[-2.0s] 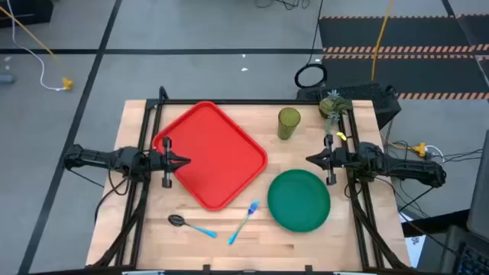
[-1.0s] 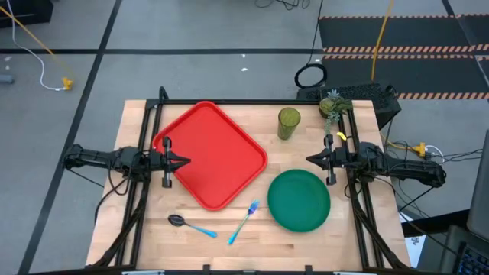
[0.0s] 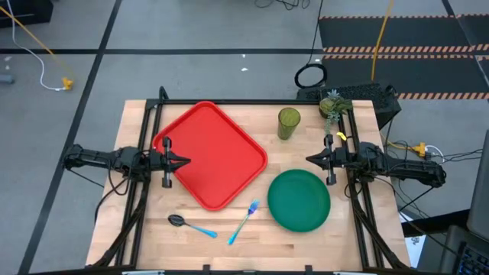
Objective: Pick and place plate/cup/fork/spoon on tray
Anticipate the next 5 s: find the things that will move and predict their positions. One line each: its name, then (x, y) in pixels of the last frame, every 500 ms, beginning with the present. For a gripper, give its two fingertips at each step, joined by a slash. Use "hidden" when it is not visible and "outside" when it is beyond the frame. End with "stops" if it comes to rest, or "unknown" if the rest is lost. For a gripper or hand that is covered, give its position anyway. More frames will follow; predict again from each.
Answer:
robot's left gripper: (191, 161)/(191, 162) (191, 161)/(191, 162) (187, 157)/(187, 158) (171, 141)/(171, 143) (165, 125)/(166, 127) (177, 122)/(177, 124) (198, 140)/(198, 141) (208, 143)/(208, 145) (220, 147)/(220, 148) (221, 134)/(221, 136) (225, 130)/(225, 131)
robot's right gripper: (305, 161)/(305, 161) (305, 161)/(305, 161) (305, 161)/(305, 161) (305, 161)/(305, 161) (305, 161)/(305, 161) (305, 162)/(305, 162) (305, 162)/(305, 162) (307, 158)/(307, 158) (304, 139)/(304, 139) (290, 120)/(290, 120) (289, 120)/(289, 117)

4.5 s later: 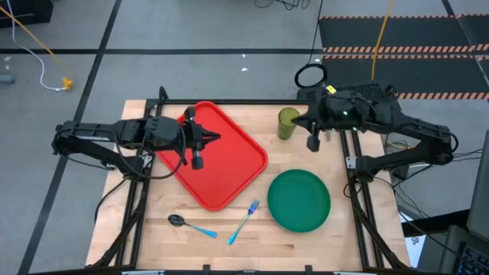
green translucent cup: (288, 123) (288, 123) (288, 122) (288, 122) (280, 117) (271, 112) (263, 119) (255, 126) (252, 134) (254, 142) (256, 145)
robot's left gripper: (221, 134)/(221, 136) (225, 130)/(225, 131) (225, 128)/(225, 130) (225, 128)/(225, 129) (229, 129)/(230, 130) (229, 121)/(229, 122) (226, 117)/(226, 118) stops
robot's right gripper: (290, 120)/(290, 120) (289, 120)/(289, 117) (290, 125)/(290, 119) (290, 127)/(290, 122) (286, 128)/(286, 127) (272, 120)/(272, 120) (263, 125)/(263, 125) (255, 130)/(255, 130) (254, 144)/(254, 143) (253, 149)/(253, 149) (256, 152)/(256, 152)

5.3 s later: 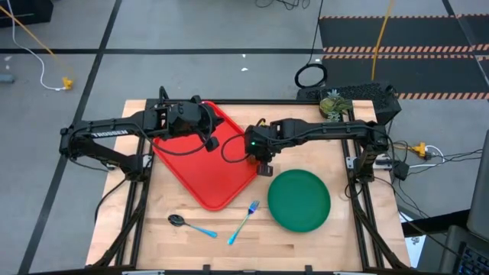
robot's left gripper: (224, 119)/(224, 120) (224, 119)/(224, 120) (224, 119)/(224, 120) (224, 119)/(224, 120) (224, 120)/(224, 121) (224, 121)/(225, 123) (225, 121)/(225, 122) (225, 121)/(225, 122) (224, 121)/(225, 122) (226, 127)/(226, 128) (233, 144)/(233, 145)
robot's right gripper: (256, 156)/(256, 156) (258, 156)/(258, 156) (258, 158)/(258, 154) (257, 160)/(257, 155) (256, 165)/(256, 161) (255, 162)/(255, 161) (254, 157)/(254, 157) (255, 157)/(255, 157) (254, 159)/(253, 153) (268, 168)/(268, 158) (293, 218)/(294, 207)

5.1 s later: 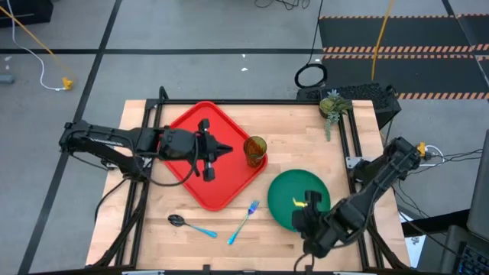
green round plate: (299, 200) (299, 200) (299, 200) (303, 198) (309, 196) (306, 173) (290, 159) (271, 151) (252, 143) (234, 134) (229, 132)
robot's left gripper: (233, 148)/(233, 150) (237, 162)/(237, 163) (245, 164)/(245, 165) (244, 166)/(245, 168) (244, 166)/(245, 168) (244, 166)/(244, 167) (235, 167)/(235, 170) (224, 156)/(222, 165) (221, 156)/(218, 165) (218, 153)/(215, 162) (212, 155)/(211, 158)
robot's right gripper: (296, 224)/(296, 213) (297, 231)/(297, 221) (304, 236)/(303, 227) (307, 231)/(307, 231) (313, 222)/(313, 222) (312, 205)/(312, 205) (302, 193)/(302, 193) (280, 174)/(280, 174) (265, 164)/(265, 164) (259, 158)/(259, 158) (259, 159)/(259, 159)

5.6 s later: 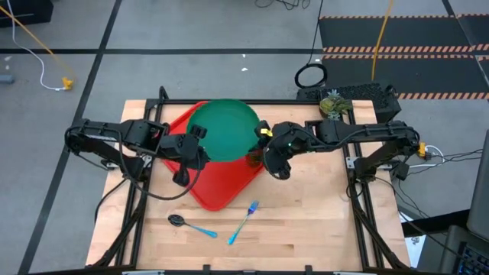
green round plate: (223, 130) (212, 132) (204, 135) (207, 144) (211, 149) (213, 151) (215, 152) stops
robot's left gripper: (209, 158)/(209, 158) (203, 150)/(203, 151) (206, 162)/(206, 162) (212, 169)/(212, 169) (214, 172)/(214, 173) (218, 174)/(218, 175) (218, 177)/(218, 178) (217, 179)/(217, 182) (217, 176)/(218, 180) (225, 194)/(225, 199) (243, 215)/(245, 220)
robot's right gripper: (253, 160)/(249, 153) (258, 164)/(255, 154) (264, 172)/(263, 161) (266, 176)/(264, 166) (270, 178)/(268, 167) (272, 182)/(271, 171) (272, 182)/(271, 170) (272, 181)/(271, 170) (274, 181)/(272, 170) (278, 184)/(277, 173) (286, 197)/(285, 186)

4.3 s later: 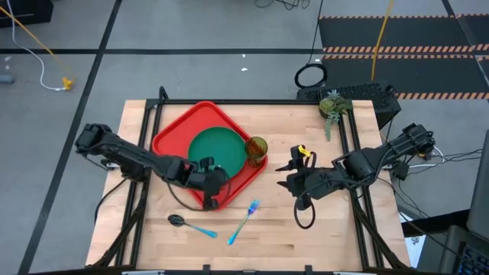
blue-handled fork: (244, 222) (244, 222) (244, 222) (244, 222) (244, 222) (244, 222) (244, 222) (244, 222) (229, 195) (214, 169) (200, 141)
robot's left gripper: (223, 184)/(224, 189) (234, 212)/(235, 217) (251, 219)/(253, 223) (249, 217)/(252, 221) (246, 216)/(249, 220) (245, 216)/(248, 219) (247, 216)/(249, 219) (248, 217)/(248, 218) (245, 204)/(246, 204) (220, 172)/(220, 173) (205, 134)/(206, 134)
robot's right gripper: (277, 181)/(276, 170) (282, 193)/(281, 182) (291, 201)/(290, 190) (293, 205)/(291, 194) (291, 200)/(290, 189) stops

